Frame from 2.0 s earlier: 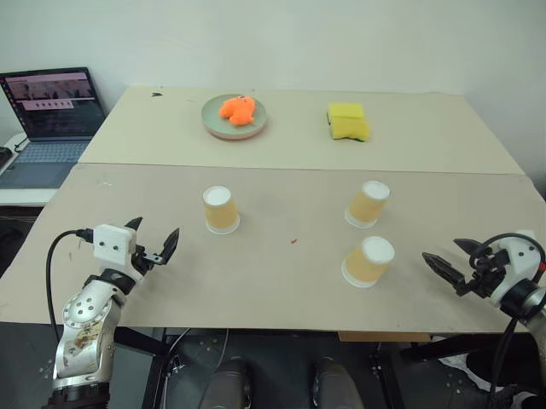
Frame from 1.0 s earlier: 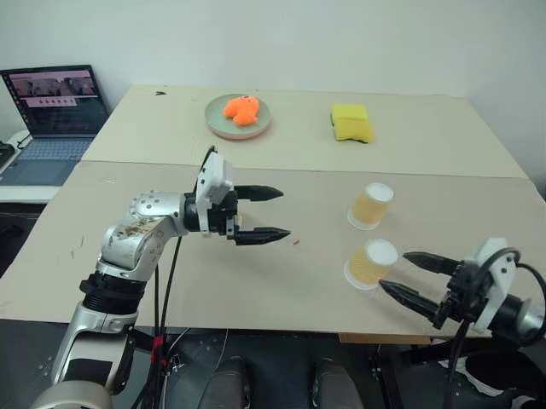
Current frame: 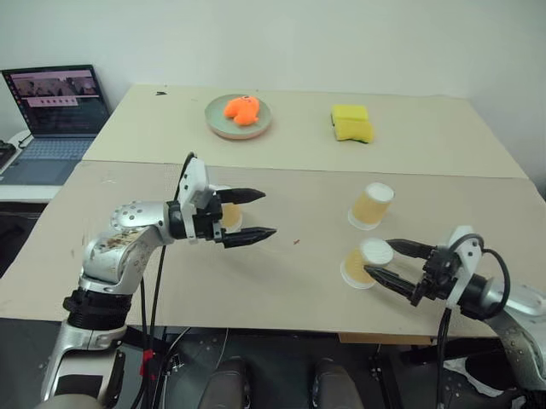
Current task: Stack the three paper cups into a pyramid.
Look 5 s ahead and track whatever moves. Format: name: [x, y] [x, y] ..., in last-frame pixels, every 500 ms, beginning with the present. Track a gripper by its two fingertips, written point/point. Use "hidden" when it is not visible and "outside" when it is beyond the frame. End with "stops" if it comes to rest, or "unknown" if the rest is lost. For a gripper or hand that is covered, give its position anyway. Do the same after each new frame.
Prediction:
yellow paper cup: [366, 263] [346, 235] [288, 215] stops
yellow paper cup: [368, 204] [368, 204] hidden hidden hidden [368, 204] [368, 204] [368, 204] [361, 202] [340, 210] [318, 217]
left gripper: [265, 195]/[276, 231] [235, 187]/[252, 219] [218, 194]/[240, 225] [234, 189]/[253, 222] [255, 184]/[270, 220] [272, 181]/[284, 220] [277, 182]/[289, 221] [274, 183]/[287, 222] [264, 189]/[279, 225] [254, 188]/[270, 225] [253, 188]/[270, 225]
right gripper: [385, 241]/[363, 267] [364, 213]/[346, 233] [299, 190]/[286, 213] [338, 179]/[320, 199] [392, 167]/[367, 185] [436, 187]/[402, 202] [403, 192]/[374, 207] [387, 184]/[361, 199] [379, 180]/[356, 195] [352, 184]/[336, 204] [324, 191]/[311, 216]

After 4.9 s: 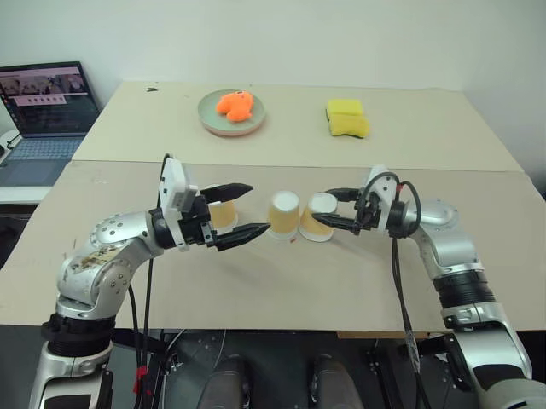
yellow paper cup: [222, 210] [222, 210] [222, 210] [222, 210] [222, 210] [222, 210] [222, 210] [222, 210] [227, 210] [231, 210] [235, 206]
left gripper: [253, 188]/[270, 225] [252, 187]/[270, 224] [247, 179]/[268, 214] [199, 177]/[228, 199] [179, 191]/[210, 209] [198, 187]/[226, 205] [203, 182]/[231, 198] [207, 181]/[235, 196] [218, 183]/[235, 191] [220, 181]/[233, 189] [199, 143]/[225, 148]
right gripper: [325, 192]/[311, 215] [321, 190]/[307, 219] [344, 179]/[329, 205] [360, 176]/[349, 205] [346, 203]/[338, 234] [346, 204]/[335, 235] [352, 204]/[339, 233] [356, 203]/[343, 233] [360, 201]/[347, 230] stops

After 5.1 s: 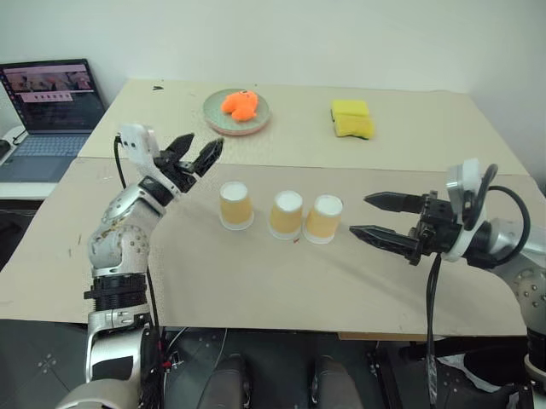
yellow paper cup: [236, 205] [236, 205] [236, 205] [236, 205] [236, 205] [235, 205] [253, 195] [288, 178] [303, 169] [310, 174] [314, 181]
left gripper: [194, 134]/[223, 138] [227, 169]/[253, 187] [217, 166]/[244, 183] [222, 173]/[248, 191] [223, 179]/[249, 197] [225, 180]/[248, 196] [246, 168]/[264, 188] [287, 146]/[299, 173] [304, 135]/[315, 161] [313, 140]/[323, 165] [317, 147]/[327, 173]
right gripper: [363, 199]/[349, 228] [364, 201]/[350, 230] [365, 203]/[349, 231] [367, 203]/[351, 233] [369, 202]/[352, 231] [369, 202]/[352, 231] [368, 203]/[352, 232] [370, 206]/[353, 235] [375, 209]/[356, 238] stops

